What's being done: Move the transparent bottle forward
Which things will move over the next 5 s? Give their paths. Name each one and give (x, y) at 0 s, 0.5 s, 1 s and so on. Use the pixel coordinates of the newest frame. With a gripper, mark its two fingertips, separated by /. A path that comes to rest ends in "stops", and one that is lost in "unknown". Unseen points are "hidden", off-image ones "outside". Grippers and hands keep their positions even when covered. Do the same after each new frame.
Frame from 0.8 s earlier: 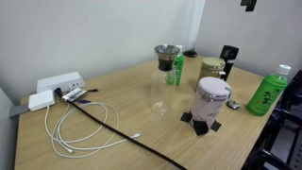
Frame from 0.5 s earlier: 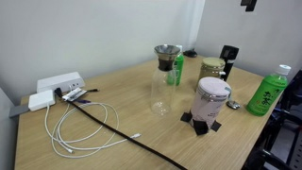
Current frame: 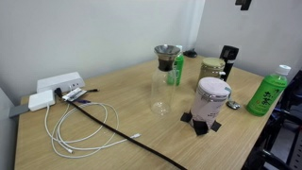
transparent glass carafe: (164, 81) (164, 81) (164, 81) (164, 81) (164, 81) (163, 81) (161, 81) (160, 77) (162, 74) (161, 74) (156, 69)
gripper: (243, 10)/(239, 5) (201, 11)/(191, 10) (184, 30)/(174, 34) (182, 44)/(174, 49) (179, 45)/(171, 49) (176, 51)/(166, 56) (171, 55)/(161, 59) (168, 55)/(164, 56) (166, 54)/(165, 54) (165, 53)/(164, 52) (160, 45)/(159, 44)

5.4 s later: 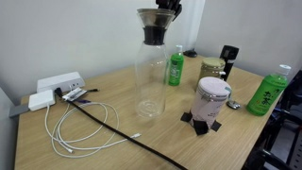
transparent glass carafe: (152, 65) (160, 67) (162, 78) (162, 118) (151, 131) (151, 139) (152, 143) (153, 145) stops
gripper: (159, 33)/(158, 32) (166, 32)/(165, 30) (167, 36)/(166, 33) (164, 75)/(163, 75) (153, 91)/(152, 92) (154, 107)/(153, 108) (154, 113)/(153, 115) (155, 106)/(152, 115) (149, 83)/(141, 85) (150, 40)/(136, 35) (164, 40)/(149, 37)

